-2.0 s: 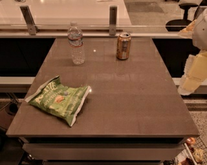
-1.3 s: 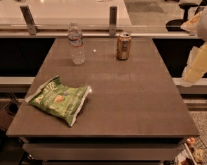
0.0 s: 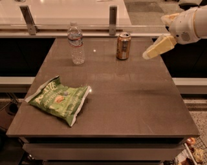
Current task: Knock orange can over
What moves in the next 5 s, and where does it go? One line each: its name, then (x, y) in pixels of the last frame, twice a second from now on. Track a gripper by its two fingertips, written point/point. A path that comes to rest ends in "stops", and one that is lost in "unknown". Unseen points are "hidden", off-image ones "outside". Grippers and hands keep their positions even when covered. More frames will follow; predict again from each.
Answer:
robot gripper: (145, 56)/(162, 18) (142, 56)/(160, 21) (139, 54)/(157, 22) (135, 51)/(154, 22) (129, 50)/(148, 24) (125, 53)/(143, 30) (121, 55)/(139, 34) (118, 52)/(132, 36) (116, 50)/(126, 39) (116, 48)/(122, 40) (115, 48)/(121, 40)

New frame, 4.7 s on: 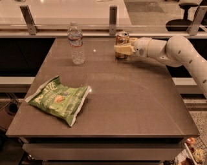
orange can: (122, 45) (122, 45) (124, 44) (126, 43) (129, 42) (130, 44) (130, 45) (129, 48) (129, 49) (128, 51) (127, 51)
robot gripper: (115, 48)/(121, 40) (115, 48)/(121, 40) (117, 48)/(122, 39) (119, 47)/(124, 39) (121, 46)/(125, 38) (122, 49)/(126, 41) (124, 51)/(127, 43) (123, 54)/(126, 46) (122, 55)/(125, 47) (122, 57)/(125, 49) (121, 57)/(125, 49)

